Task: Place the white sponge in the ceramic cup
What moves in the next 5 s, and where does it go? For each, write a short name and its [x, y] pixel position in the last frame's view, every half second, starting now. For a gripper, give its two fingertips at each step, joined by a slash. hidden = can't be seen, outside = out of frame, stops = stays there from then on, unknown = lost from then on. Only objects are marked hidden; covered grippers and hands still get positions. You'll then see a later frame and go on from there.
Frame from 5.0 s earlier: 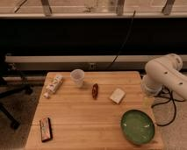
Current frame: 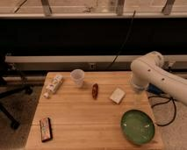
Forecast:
robot's right gripper: [135, 105]/[128, 85] [134, 104]/[127, 85] [134, 104]/[126, 84] [133, 103]/[125, 84] [133, 102]/[123, 84] [131, 100]/[120, 84] [128, 100]/[116, 85] [126, 102]/[114, 88] [125, 103]/[113, 91] [123, 103]/[113, 94] [119, 99]/[117, 97]

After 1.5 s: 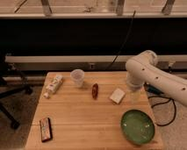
white sponge: [117, 96] [117, 96] [117, 96] [117, 96] [118, 96] [118, 96] [118, 97] [118, 97] [115, 95] [111, 92] [107, 89]
robot's right gripper: [133, 103]/[125, 84] [133, 102]/[123, 84] [131, 100]/[120, 84] [128, 100]/[116, 85] [126, 102]/[114, 88] [125, 103]/[113, 91] [123, 103]/[113, 94] [119, 99]/[117, 97] [118, 94]/[117, 93] [114, 92]/[113, 91] [110, 89]/[109, 88]

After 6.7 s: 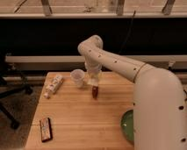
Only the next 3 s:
white sponge: [94, 80] [92, 78] [89, 77] [86, 74] [82, 72] [78, 72] [78, 74]
robot's right gripper: [95, 80]/[94, 80] [93, 79]/[92, 79] [92, 78]/[91, 77] [87, 74]/[86, 74] [84, 74]/[79, 72] [86, 75]/[71, 70] [84, 75]/[70, 70]

